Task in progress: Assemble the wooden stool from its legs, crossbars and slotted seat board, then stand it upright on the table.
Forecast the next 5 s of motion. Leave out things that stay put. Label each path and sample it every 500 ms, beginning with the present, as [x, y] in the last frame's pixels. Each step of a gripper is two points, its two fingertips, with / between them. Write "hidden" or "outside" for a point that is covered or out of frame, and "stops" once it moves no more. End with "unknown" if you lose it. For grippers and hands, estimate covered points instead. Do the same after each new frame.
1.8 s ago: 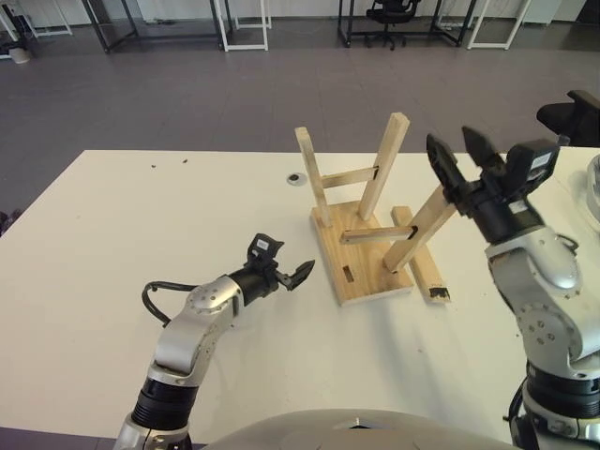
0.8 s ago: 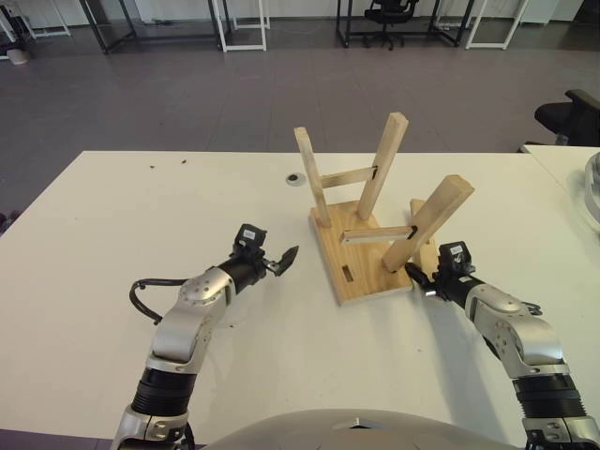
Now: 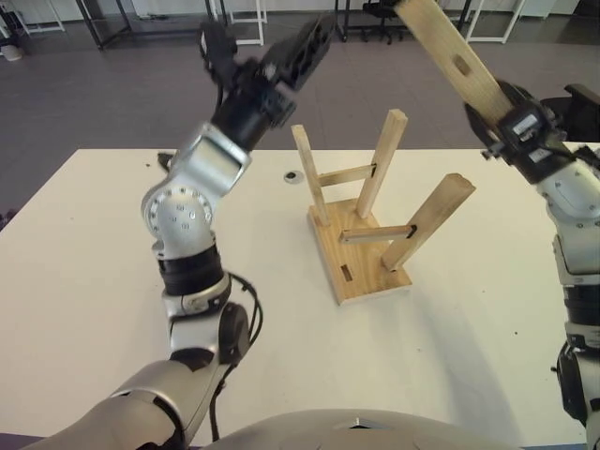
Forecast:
wooden stool: [373, 220] [373, 220] [373, 220] [364, 221] [350, 221] [342, 221] [334, 220] [329, 220] [329, 220] [338, 219] [346, 218]
slotted wooden stool leg: [457, 64] [418, 48] [378, 32] [328, 106] [278, 241] [275, 233] [271, 226] [276, 221] [276, 221] [288, 225] [300, 229]
left gripper: [334, 15]/[311, 22] [329, 7]/[299, 11] [323, 0]/[286, 0] [287, 76]/[257, 79] [257, 202]/[238, 212] [260, 194]/[239, 202] [263, 187]/[239, 192] [274, 184]/[249, 188] [276, 182]/[251, 186] [277, 141]/[242, 142] [278, 101]/[233, 99]
right gripper: [466, 103]/[496, 81] [423, 94]/[457, 64] [381, 85]/[417, 47] [378, 157]/[410, 117] [380, 265]/[399, 243] [373, 264]/[393, 240] [367, 262]/[387, 237] [367, 248]/[387, 222] [287, 156]/[318, 123] [306, 149]/[338, 118] [324, 143]/[358, 113]

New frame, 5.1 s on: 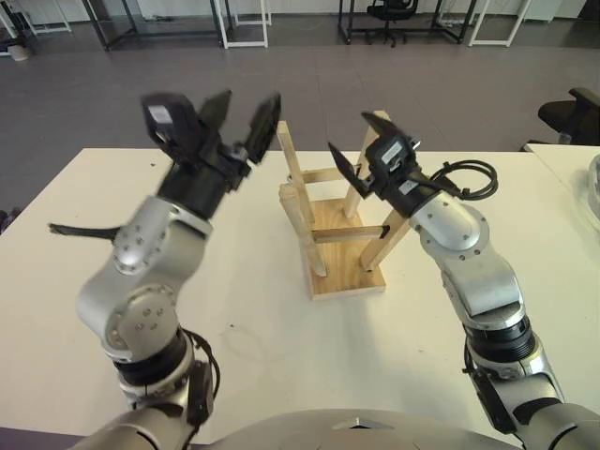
wooden stool: [348, 217] [343, 216] [338, 213] [338, 207] [338, 206] [315, 241] [309, 249] [326, 236] [339, 224] [343, 223] [336, 252]
slotted wooden stool leg: [303, 230] [298, 227] [295, 223] [298, 219] [298, 218] [255, 234] [245, 238] [266, 241] [282, 220] [287, 194] [279, 217]
left gripper: [278, 93]/[231, 90] [287, 72]/[241, 71] [281, 109]/[249, 109] [227, 56]/[207, 59] [240, 159]/[211, 150] [237, 306]/[221, 276] [250, 323]/[241, 288] [252, 286]/[234, 259] [258, 271]/[235, 246] [263, 282]/[243, 254] [244, 319]/[237, 280]
right gripper: [328, 142]/[362, 112] [372, 96]/[408, 75] [386, 136]/[409, 125] [393, 128]/[416, 120] [427, 94]/[449, 91] [364, 204]/[379, 181] [365, 229]/[382, 203] [387, 250]/[408, 229] [407, 265]/[426, 244] [421, 278]/[435, 254] [424, 313]/[428, 283]

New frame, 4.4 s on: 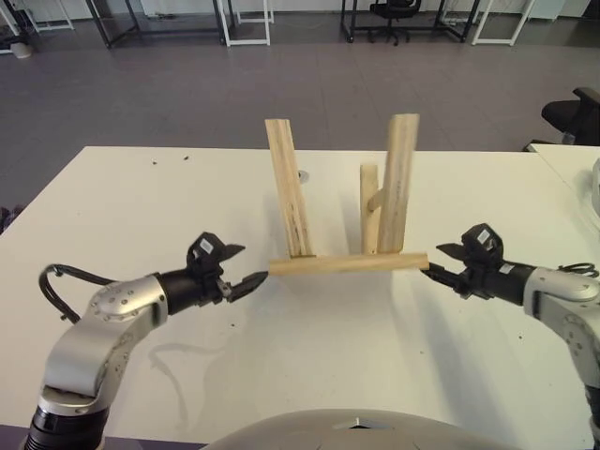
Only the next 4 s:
wooden stool: [345, 216] [336, 253] [337, 247] [339, 240] [345, 226] [353, 209] [351, 209] [335, 235] [319, 261]
slotted wooden stool leg: [289, 188] [278, 218] [283, 211] [287, 203] hidden hidden hidden hidden hidden
left gripper: [268, 273]/[246, 247] [240, 321]/[232, 282] [262, 312]/[254, 273] [283, 304]/[275, 264] [278, 262]/[269, 240] [266, 212]/[256, 211] [250, 182]/[236, 192] [226, 183]/[204, 187] [203, 184]/[172, 182]
right gripper: [420, 269]/[436, 247] [427, 316]/[431, 285] [408, 304]/[415, 274] [389, 291]/[399, 264] [409, 258]/[417, 243] [438, 219]/[444, 219] [455, 199]/[463, 207] [454, 206]/[471, 212] [453, 214]/[479, 217]

